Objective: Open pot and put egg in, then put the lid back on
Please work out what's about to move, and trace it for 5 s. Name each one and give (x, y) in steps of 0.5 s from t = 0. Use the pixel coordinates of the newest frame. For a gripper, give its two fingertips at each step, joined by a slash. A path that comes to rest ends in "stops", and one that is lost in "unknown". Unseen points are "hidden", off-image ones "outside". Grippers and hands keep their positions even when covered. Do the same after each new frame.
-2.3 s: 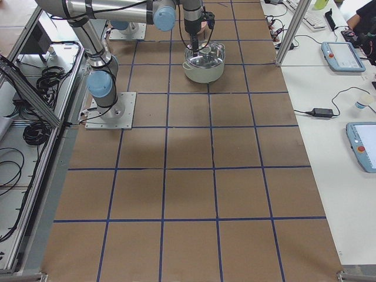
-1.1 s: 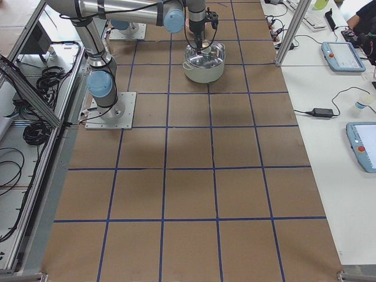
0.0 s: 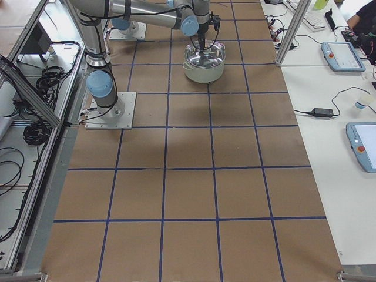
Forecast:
glass pot lid: (205, 53) (205, 53) (205, 53) (205, 52) (205, 49) (206, 45) (204, 42) (201, 42) (200, 44) (199, 47) (199, 49)
robot's left gripper: (193, 3)/(198, 10) (192, 7)/(196, 14) (191, 8)/(193, 15) (191, 11)/(191, 18) (193, 12)/(190, 18) (197, 13)/(191, 19) (198, 17)/(189, 22) (199, 21)/(191, 26) (200, 22)/(191, 27) stops
robot's right gripper: (200, 42)/(202, 53) (202, 41)/(204, 52) (204, 42)/(206, 52) (205, 45)/(206, 51) (206, 47)/(208, 52) (207, 38)/(209, 44) (205, 33)/(206, 39) (201, 31)/(203, 37) (200, 35)/(202, 41) (199, 37)/(201, 43) (199, 40)/(202, 46)

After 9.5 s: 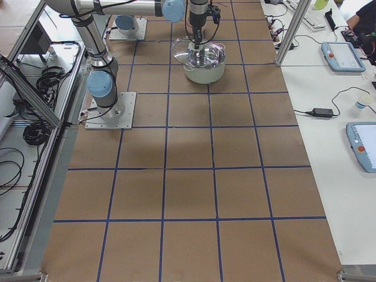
glass pot lid: (195, 52) (195, 52) (195, 53) (196, 55) (196, 56) (197, 58) (197, 60) (196, 61) (196, 62) (196, 62) (198, 59)
robot's left gripper: (197, 28)/(194, 30) (198, 24)/(195, 27) (198, 21)/(195, 24) (201, 19)/(198, 22) (205, 19)/(203, 22) (206, 25)/(206, 29) (208, 35)/(209, 39) (208, 45)/(208, 49) (208, 48)/(208, 53) (208, 49)/(208, 53) (210, 43)/(210, 50)
robot's right gripper: (196, 42)/(197, 49) (196, 43)/(197, 49) (196, 43)/(197, 49) (196, 44)/(198, 50) (197, 47)/(199, 54) (197, 48)/(199, 55) (197, 49)/(199, 56) (196, 53)/(198, 59) stops

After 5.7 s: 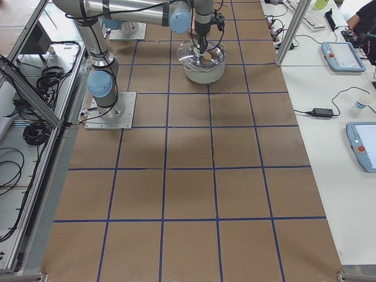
robot's left gripper: (208, 17)/(208, 25) outside/(197, 1) outside outside outside outside outside outside stops
robot's right gripper: (200, 46)/(202, 53) (204, 40)/(206, 46) (205, 41)/(208, 47) stops

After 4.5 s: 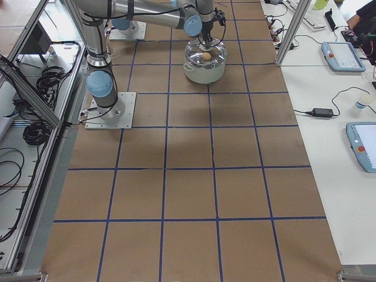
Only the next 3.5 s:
robot's right gripper: (205, 43)/(208, 49) (206, 42)/(209, 49) (208, 41)/(211, 48) (213, 38)/(217, 49) (205, 43)/(206, 55) (199, 41)/(200, 54) stops

